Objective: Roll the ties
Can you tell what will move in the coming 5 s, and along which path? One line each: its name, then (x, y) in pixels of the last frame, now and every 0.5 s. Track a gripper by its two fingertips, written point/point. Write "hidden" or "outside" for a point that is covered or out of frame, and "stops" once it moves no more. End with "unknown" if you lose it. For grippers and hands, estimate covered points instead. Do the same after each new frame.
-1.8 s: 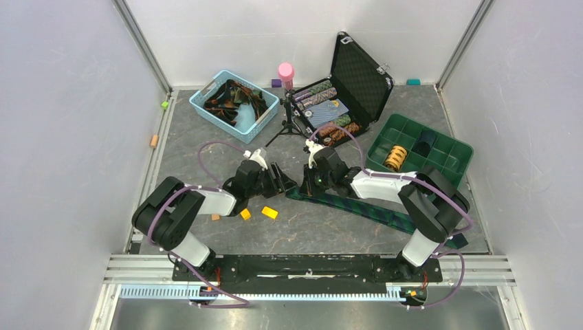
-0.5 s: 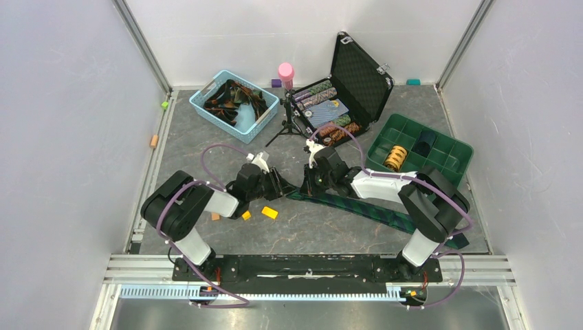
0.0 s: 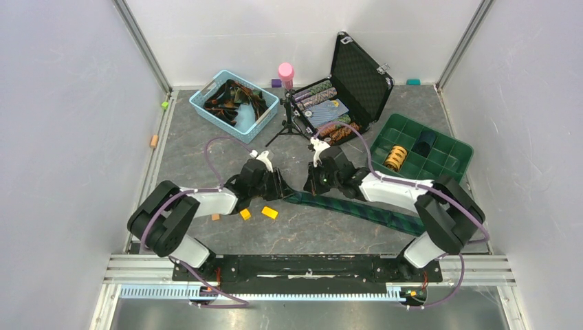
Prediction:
green and navy striped tie: (374, 214) (370, 215) (365, 215) (363, 216) stops
robot's left gripper: (288, 193)/(293, 192) (283, 191)/(289, 192) (276, 181)/(283, 184) (275, 179)/(280, 183) (278, 182)/(284, 188) (287, 183)/(294, 190) (290, 187)/(297, 195) (290, 186)/(300, 195) (289, 179)/(301, 185) (269, 184)/(279, 186) (278, 189)/(284, 190)
robot's right gripper: (305, 187)/(305, 187) (320, 185)/(320, 185) (333, 177)/(333, 177) (347, 174)/(347, 174) (355, 173)/(355, 173) (357, 174)/(357, 174) (358, 174)/(358, 174) (358, 174)/(358, 174) (357, 174)/(357, 174) (353, 176)/(353, 176) (353, 176)/(353, 176)

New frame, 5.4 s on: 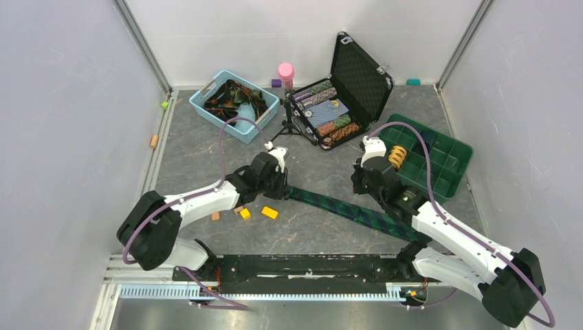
robot's left gripper: (284, 190)/(288, 191) (287, 191)/(291, 192) (279, 175)/(285, 176) (266, 176)/(272, 175) (269, 180)/(278, 179) (273, 183)/(282, 182) (278, 186)/(286, 185) (282, 188)/(289, 188) stops
robot's right gripper: (353, 176)/(353, 176) (353, 176)/(353, 176) (342, 177)/(342, 177) (300, 193)/(300, 193) (288, 188)/(288, 188) (290, 189)/(290, 189) (292, 189)/(292, 189) (292, 189)/(292, 189) (292, 189)/(292, 189) (305, 187)/(305, 187) (310, 192)/(310, 192)

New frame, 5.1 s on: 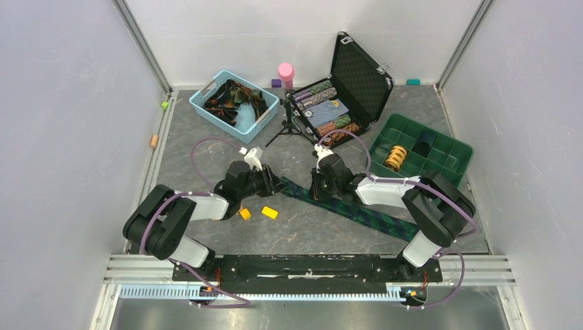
robot's left gripper: (284, 185)/(288, 184) (285, 183)/(289, 182) (285, 184)/(290, 184) (288, 184)/(293, 185) (288, 182)/(294, 184) (293, 183)/(298, 186) (300, 188)/(308, 195) (303, 189)/(312, 198) (306, 192)/(316, 200) (308, 192)/(320, 202) (309, 189)/(324, 199)
robot's right gripper: (310, 192)/(310, 192) (310, 193)/(310, 193) (311, 193)/(311, 193) (317, 192)/(317, 192) (337, 178)/(337, 178) (356, 172)/(356, 172) (361, 171)/(361, 171) (363, 171)/(363, 171) (363, 171)/(363, 171) (362, 171)/(363, 171) (362, 168)/(367, 168)

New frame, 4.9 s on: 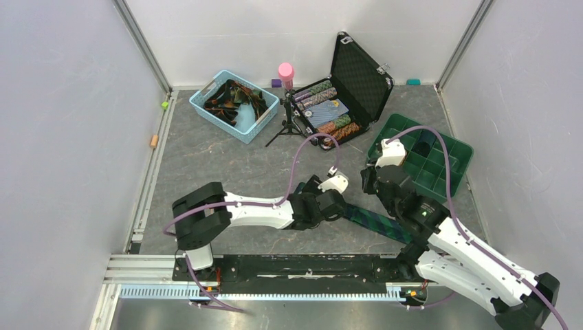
robot's left gripper: (308, 191)/(323, 201) (296, 183)/(313, 192) (242, 168)/(264, 164) (235, 178)/(255, 171) (235, 179)/(255, 172) (235, 179)/(255, 172) (235, 180)/(256, 173) (236, 179)/(257, 172) (238, 179)/(258, 172) (239, 179)/(259, 172) (257, 188)/(274, 183)
robot's right gripper: (362, 170)/(365, 170) (353, 166)/(370, 163) (305, 191)/(323, 176) (292, 198)/(305, 180) (296, 200)/(308, 183) (299, 197)/(307, 187) (297, 198)/(306, 185) (297, 196)/(303, 187) (293, 202)/(297, 194) (289, 210)/(298, 192) (303, 194)/(313, 189)

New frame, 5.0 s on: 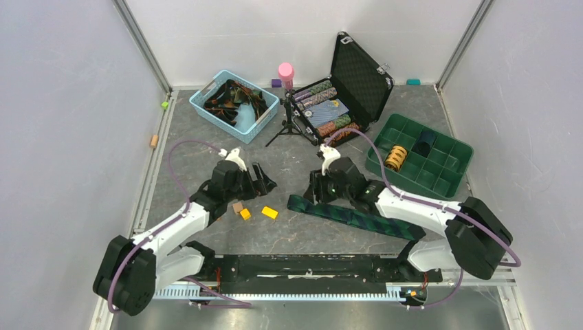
green and navy striped tie: (358, 219) (358, 219) (358, 219) (358, 219) (358, 219) (358, 219) (357, 218) (354, 217) (350, 215) stops
robot's left gripper: (258, 189)/(275, 185) (278, 195)/(293, 193) (281, 196)/(295, 195) (282, 199)/(296, 198) (288, 201)/(301, 200) (295, 202)/(304, 202) (298, 204)/(304, 204) (294, 199)/(301, 200) (288, 190)/(296, 193) stops
robot's right gripper: (304, 196)/(314, 192) (302, 199)/(306, 198) (302, 200)/(305, 200) (305, 204)/(306, 204) (308, 206)/(309, 206) (308, 206)/(309, 206) (309, 207)/(310, 207) (322, 200)/(324, 200) (331, 199)/(333, 198) (337, 194)/(340, 194) (344, 189)/(347, 189)

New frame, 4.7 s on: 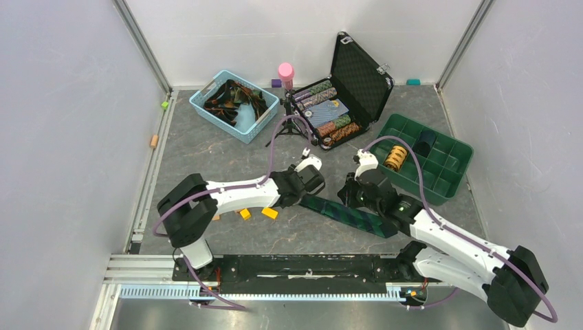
robot's left gripper: (285, 187)/(293, 191) (290, 186)/(298, 193) (296, 188)/(306, 197) (302, 191)/(314, 202) (302, 194)/(316, 204) (304, 194)/(319, 204) (301, 185)/(321, 195) (255, 170)/(279, 169) (235, 176)/(258, 170) stops
robot's right gripper: (339, 193)/(341, 192) (347, 189)/(350, 188) (351, 189)/(356, 189) (361, 187)/(372, 188) (367, 185)/(378, 186) (367, 184)/(377, 185) (359, 182)/(371, 183) (322, 194)/(341, 185) (285, 198)/(299, 180) (290, 206)/(302, 187) (294, 206)/(304, 190)

